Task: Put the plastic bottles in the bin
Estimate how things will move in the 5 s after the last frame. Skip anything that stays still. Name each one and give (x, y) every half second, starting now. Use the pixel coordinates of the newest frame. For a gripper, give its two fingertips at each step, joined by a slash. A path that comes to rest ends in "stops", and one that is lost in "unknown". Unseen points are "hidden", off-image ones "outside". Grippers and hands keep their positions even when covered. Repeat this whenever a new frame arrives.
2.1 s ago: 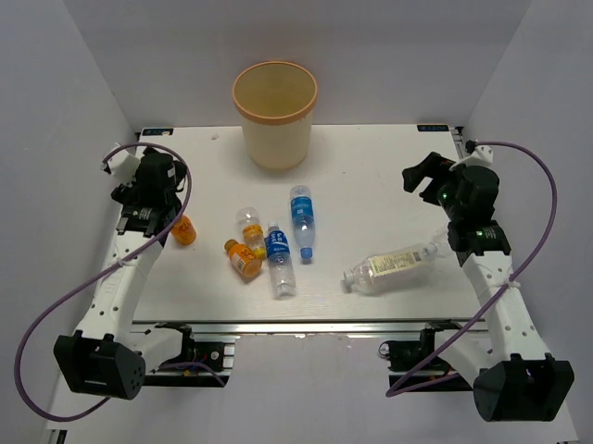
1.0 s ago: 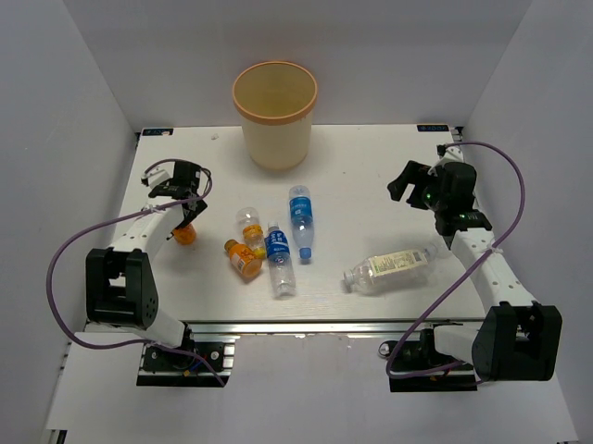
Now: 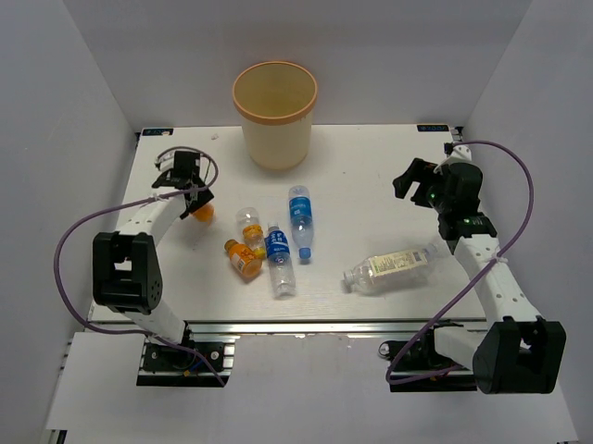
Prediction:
orange juice bottle: (199, 208) (249, 78) (277, 95) hidden hidden hidden hidden hidden hidden hidden hidden
blue-label bottle with blue cap: (302, 221) (302, 221) (302, 221) (302, 221) (302, 220) (301, 217) (300, 213) (287, 159) (277, 56) (272, 111) (272, 111)
robot's left gripper: (189, 211)/(205, 200) (237, 85)/(253, 78) (259, 90)/(281, 81) (239, 65)/(267, 58) (194, 164)/(223, 152) (173, 191)/(198, 171) (171, 201)/(196, 181) (174, 202)/(198, 183) (182, 204)/(206, 185) (193, 207)/(215, 190) (197, 224)/(218, 204)
robot's right gripper: (395, 180)/(422, 186) (392, 182)/(419, 185) (381, 183)/(408, 180) (354, 196)/(379, 188) (335, 203)/(360, 193) (299, 231)/(325, 225) (297, 233)/(311, 230) (283, 185)/(297, 178) (274, 76)/(290, 70) (269, 89)/(297, 76) (300, 104)/(332, 92)

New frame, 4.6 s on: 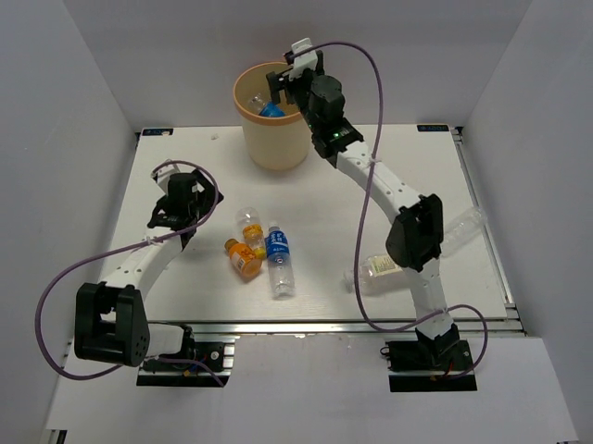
orange juice bottle: (243, 258) (243, 258) (240, 260) (228, 253) (236, 161) (268, 80) (295, 111) hidden hidden hidden hidden
blue-label bottle with white cap: (280, 260) (280, 260) (280, 260) (280, 260) (280, 260) (280, 260) (280, 260) (280, 260) (283, 254) (284, 194) (276, 108)
robot's left gripper: (193, 210)/(215, 192) (205, 234)/(225, 214) (224, 264)/(245, 245) (228, 271)/(243, 257) (212, 170)/(229, 154) (255, 77)/(279, 66) (243, 64)/(270, 54) (187, 196)/(210, 176) (194, 235)/(215, 214) (197, 233)/(218, 213) (211, 237)/(232, 219)
robot's right gripper: (270, 75)/(300, 62) (316, 140)/(347, 131) (349, 174)/(380, 171) (358, 180)/(389, 178) (361, 182)/(391, 182) (358, 190)/(388, 189) (321, 198)/(348, 190) (273, 238)/(296, 222) (267, 255)/(290, 244) (275, 220)/(291, 214) (264, 78)/(283, 72)

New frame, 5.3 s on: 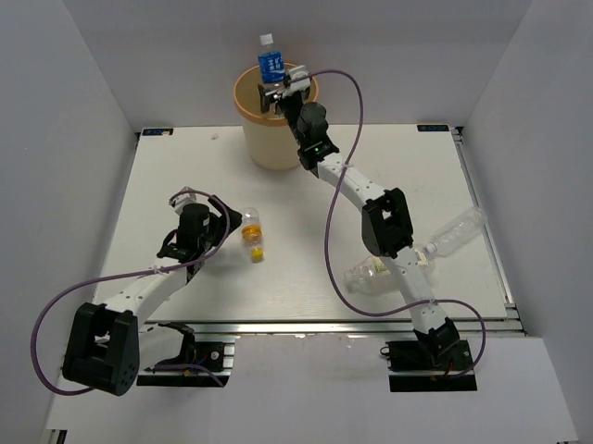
blue-label bottle with white cap: (273, 77) (273, 89) (273, 95) (273, 95) (273, 95) (277, 93) (274, 106) stops
small bottle with yellow cap: (252, 234) (253, 233) (255, 233) (255, 229) (254, 137) hidden hidden hidden hidden hidden hidden
clear unlabelled bottle: (457, 232) (457, 232) (457, 232) (457, 232) (457, 232) (457, 232) (457, 232) (457, 231) (455, 231) (451, 193) (385, 141)
robot's left gripper: (219, 231)/(239, 215) (229, 234)/(250, 220) (241, 236)/(262, 224) (247, 226)/(262, 219) (245, 130)/(262, 124) (262, 84)/(290, 76) (238, 103)/(268, 98) (203, 159)/(233, 151) (191, 170)/(219, 160) (184, 182)/(212, 171) (184, 186)/(212, 174)
robot's right gripper: (259, 84)/(286, 74) (267, 50)/(299, 35) (331, 163)/(361, 154) (360, 179)/(390, 178) (372, 184)/(402, 186) (387, 191)/(418, 197) (428, 202)/(455, 218) (456, 218)/(479, 238) (453, 213)/(475, 232) (449, 195)/(463, 206) (351, 43)/(372, 45)

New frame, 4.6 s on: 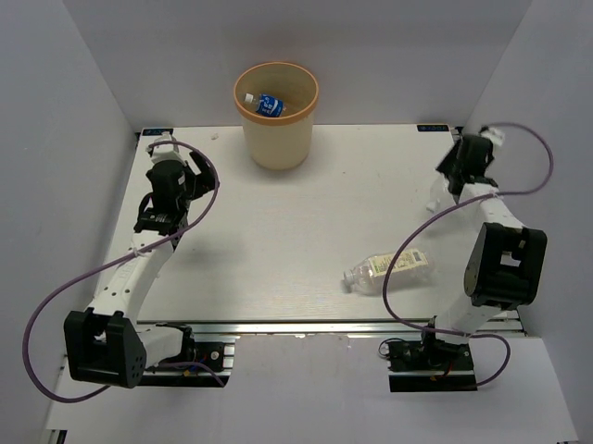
clear unlabelled bottle: (449, 182) (367, 129) (293, 83) (278, 93) stops
large clear bottle with cream label: (389, 268) (389, 268) (389, 268) (389, 268) (389, 268) (389, 268) (389, 268) (389, 268) (389, 269) (388, 268) (383, 254)
robot's left gripper: (184, 182)/(212, 170) (186, 187)/(213, 176) (188, 190)/(215, 179) (190, 192)/(217, 182) (193, 190)/(220, 180) (194, 198)/(220, 187) (188, 199)/(215, 187) (186, 203)/(212, 191) (183, 204)/(210, 192) stops
robot's right gripper: (445, 164)/(462, 173) (331, 24)/(352, 25) (291, 54)/(317, 57) (291, 47)/(320, 45) (325, 175)/(345, 149) (347, 240)/(338, 208) (362, 286)/(342, 260) (349, 283)/(337, 256) (353, 291)/(340, 265) (353, 293)/(342, 267) (353, 279)/(348, 266)

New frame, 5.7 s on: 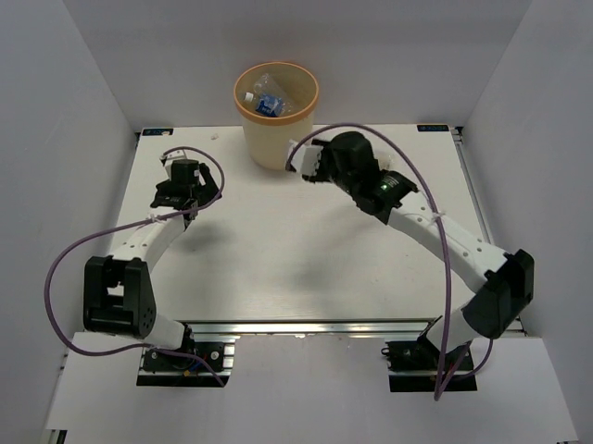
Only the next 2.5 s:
clear unlabelled bottle: (276, 94) (274, 95) (264, 100) stops
large clear bottle with cream label: (359, 163) hidden (296, 88) (289, 92) stops
robot's left gripper: (185, 204)/(211, 192) (182, 203)/(209, 190) (181, 205)/(208, 193) (181, 204)/(208, 191) (171, 187)/(198, 171) (171, 192)/(196, 173)
robot's right gripper: (323, 162)/(328, 146) (294, 37)/(312, 27) (292, 67)/(309, 59) (275, 82)/(301, 67) (303, 74)/(333, 60) (362, 195)/(391, 197)

